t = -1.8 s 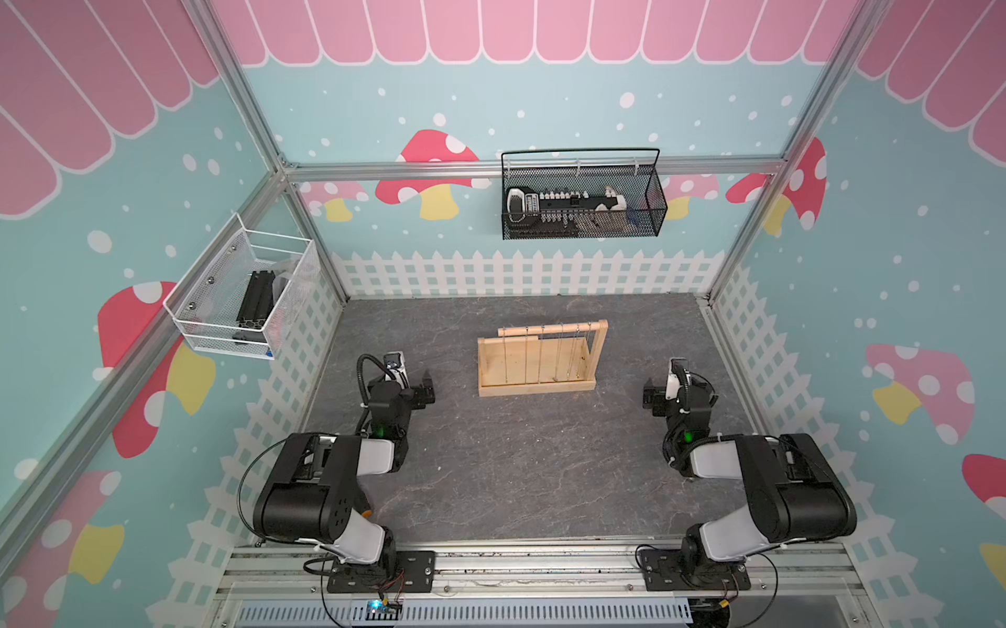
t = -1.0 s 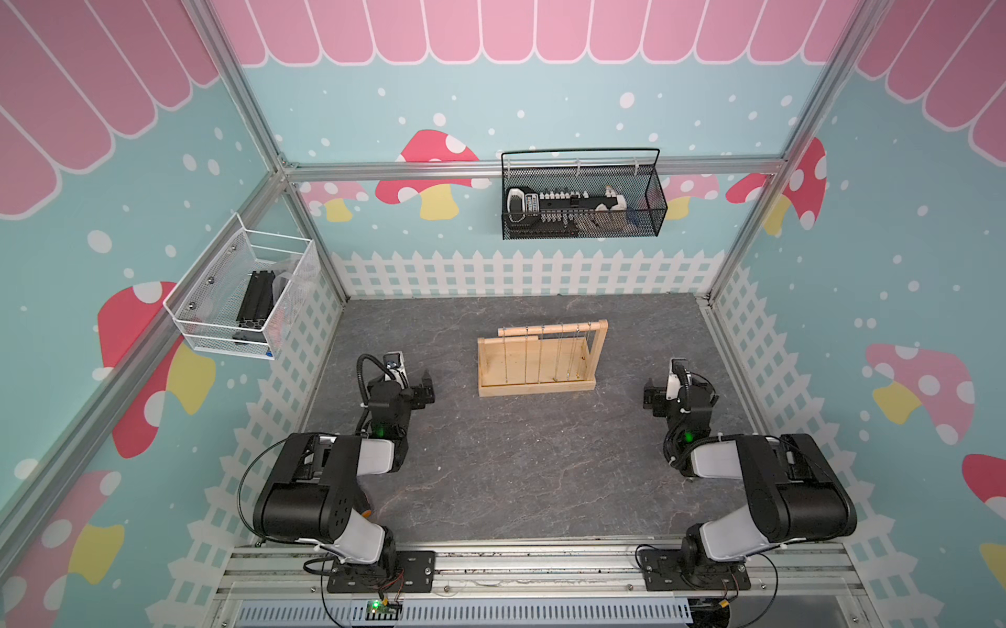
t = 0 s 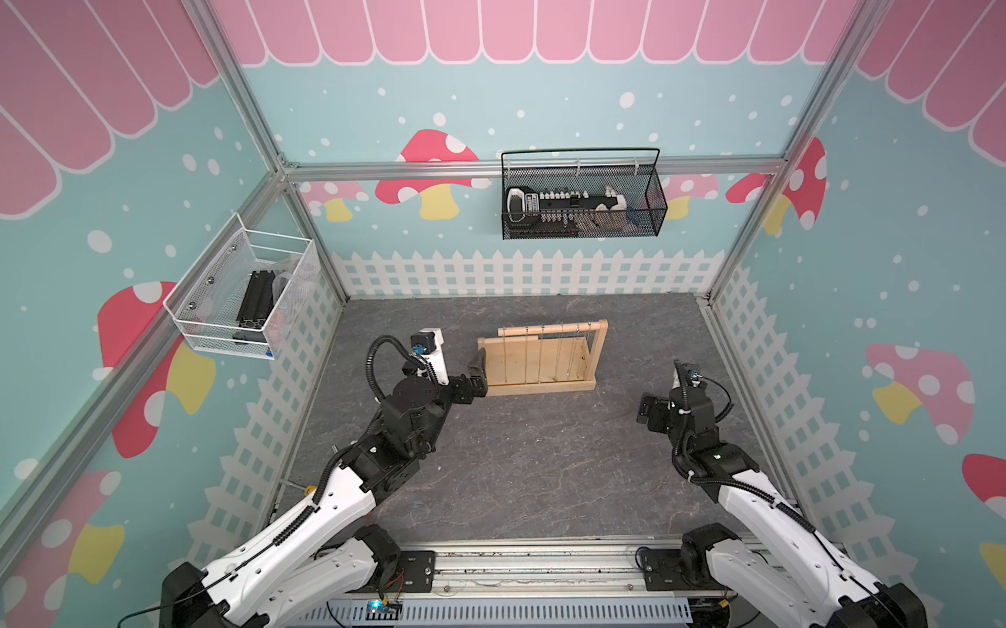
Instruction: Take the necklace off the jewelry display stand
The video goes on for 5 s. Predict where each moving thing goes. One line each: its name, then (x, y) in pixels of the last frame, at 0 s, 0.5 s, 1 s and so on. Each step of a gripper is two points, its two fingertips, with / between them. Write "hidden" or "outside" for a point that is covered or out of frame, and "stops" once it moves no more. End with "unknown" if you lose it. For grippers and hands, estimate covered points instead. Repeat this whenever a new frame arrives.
robot's left gripper: (438, 349)/(483, 351) (480, 347)/(515, 354) (488, 343)/(511, 346) (501, 341)/(511, 342) (501, 358)/(509, 359) (481, 377)/(498, 377) (481, 399)/(482, 398) (487, 401)/(488, 401) (489, 394)/(490, 393) (486, 384)/(487, 384) (484, 395)/(484, 394)
robot's right gripper: (646, 394)/(688, 402) (632, 407)/(665, 411) (628, 405)/(660, 408) (629, 403)/(661, 407) (629, 404)/(661, 407) (628, 384)/(651, 389) (625, 325)/(626, 326) (600, 321)/(600, 321) (596, 344)/(596, 344) (593, 356)/(593, 357) (594, 368)/(595, 368)

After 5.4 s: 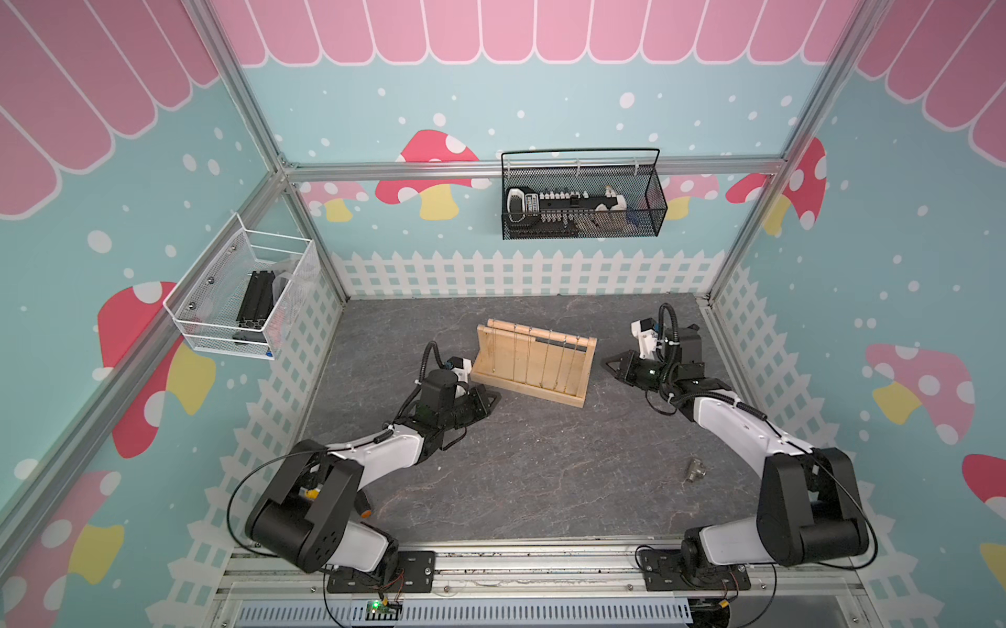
robot's left gripper: (499, 396)/(500, 396) (490, 397)/(493, 396) (488, 399)/(495, 397) (488, 378)/(498, 375) (486, 347)/(496, 346) (491, 329)/(494, 329) (495, 337)/(496, 337) (500, 347)/(502, 347) (500, 349)/(510, 350) (495, 338)/(506, 339) (489, 340)/(499, 340)
robot's right gripper: (602, 362)/(602, 362) (590, 347)/(590, 348) (585, 356)/(585, 357) (631, 368)/(632, 369) (633, 415)/(636, 415) stops

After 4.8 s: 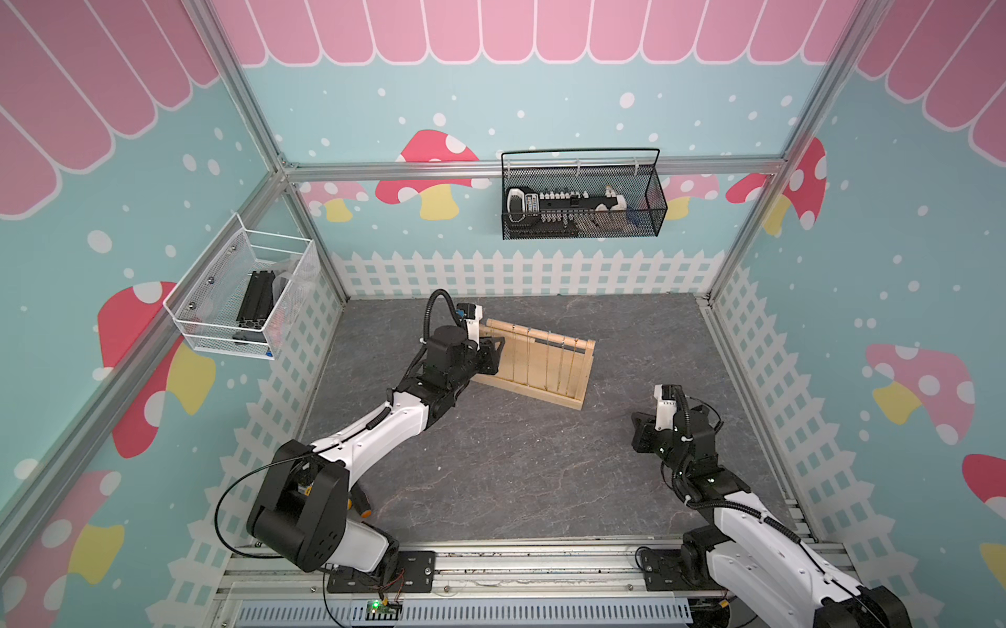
thin chain necklace: hidden (497, 355) (497, 355) (498, 352) (493, 347) (487, 342) (487, 345) (487, 380) (479, 436) (473, 464) (471, 473)
robot's left gripper: (493, 339)/(504, 340) (476, 333)/(488, 334) (494, 334)/(503, 336) (495, 329)/(502, 330) (497, 331)/(498, 331) (485, 316)/(485, 317) (486, 318)/(487, 318) (489, 368)/(490, 368) (481, 428)/(482, 428) (471, 460)/(471, 461) (470, 472)/(471, 472)

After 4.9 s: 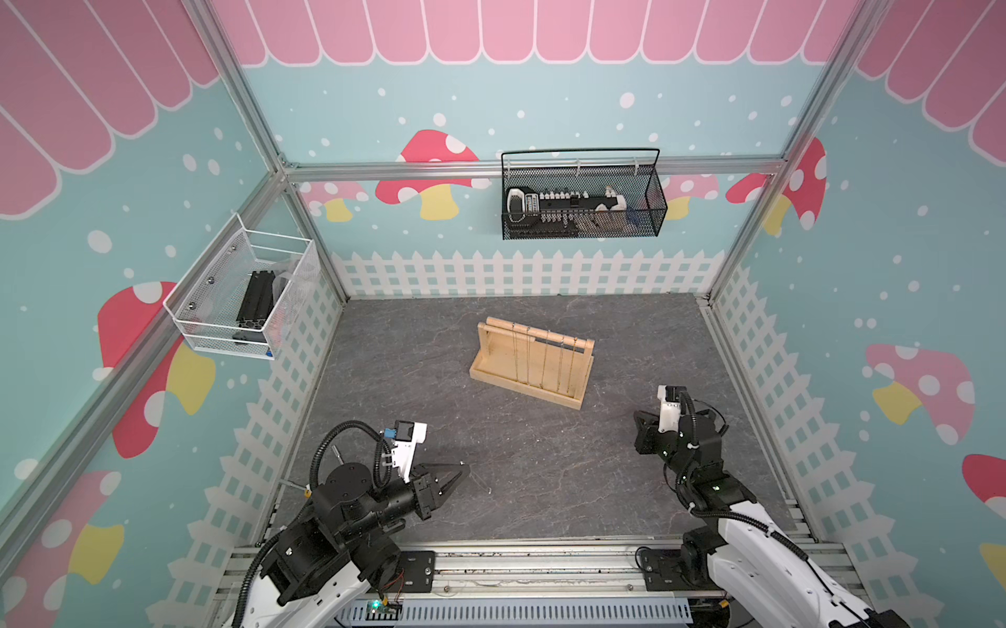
robot's left gripper: (468, 470)/(469, 470) (474, 472)/(475, 472) (475, 466)/(475, 466) (478, 444)/(479, 444) (480, 424)/(481, 424) (471, 418)/(472, 418) (471, 417)/(472, 417) (475, 419)/(476, 419) (475, 420)/(476, 420) (475, 416)/(476, 416) (476, 412)/(479, 412)

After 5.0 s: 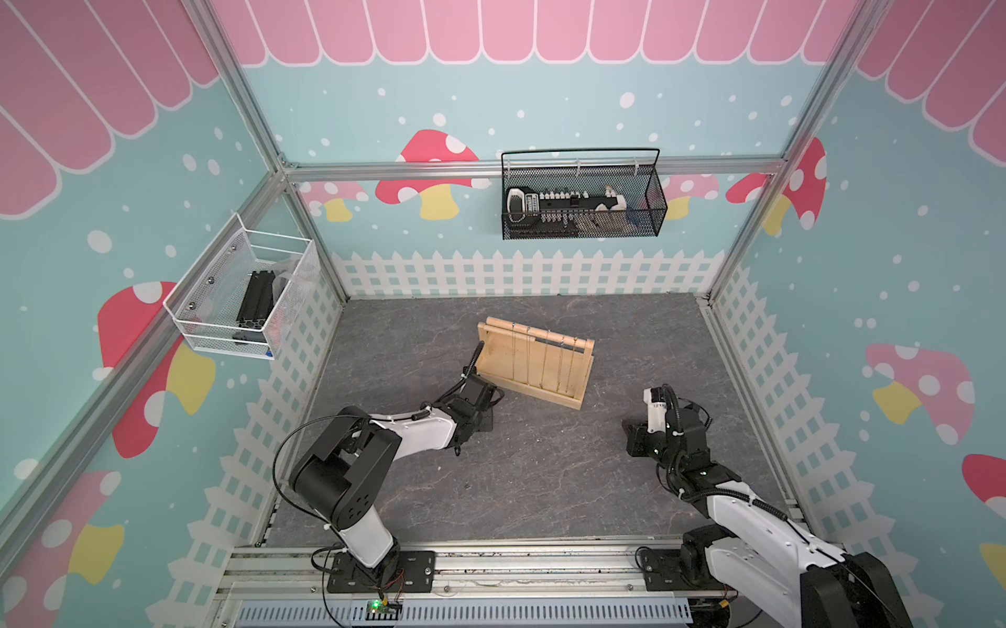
robot's left gripper: (475, 412)/(479, 411) (472, 409)/(482, 409) (473, 395)/(485, 395) stops
robot's right gripper: (623, 422)/(626, 423) (623, 422)/(626, 422) (623, 421)/(626, 421) (623, 420)/(626, 420) (623, 420)/(626, 420) (613, 422)/(617, 422) (583, 458)/(587, 456) (495, 496)/(495, 495) (466, 486)/(467, 485) (463, 477)/(463, 476) (467, 476)/(467, 475)

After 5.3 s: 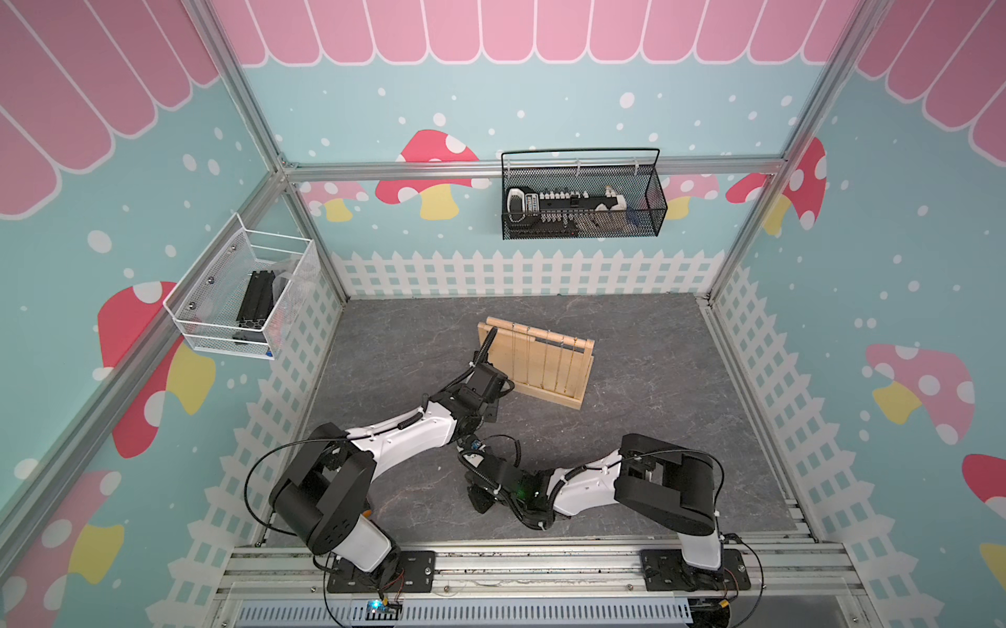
robot's left gripper: (470, 395)/(489, 398) (471, 384)/(491, 387) (472, 378)/(492, 381) (468, 377)/(488, 380) (468, 371)/(488, 373) (467, 369)/(487, 371) (458, 381)/(479, 382) (458, 397)/(479, 398) (493, 369)/(510, 370) (511, 331)/(527, 333) (507, 329)/(522, 331)
robot's right gripper: (467, 477)/(467, 476) (464, 482)/(465, 482) (464, 484)/(465, 483) (463, 487)/(464, 486) (463, 487)/(464, 487) (463, 488)/(464, 488) (458, 472)/(470, 461) (557, 433)/(568, 427) (617, 431)/(628, 428) stops

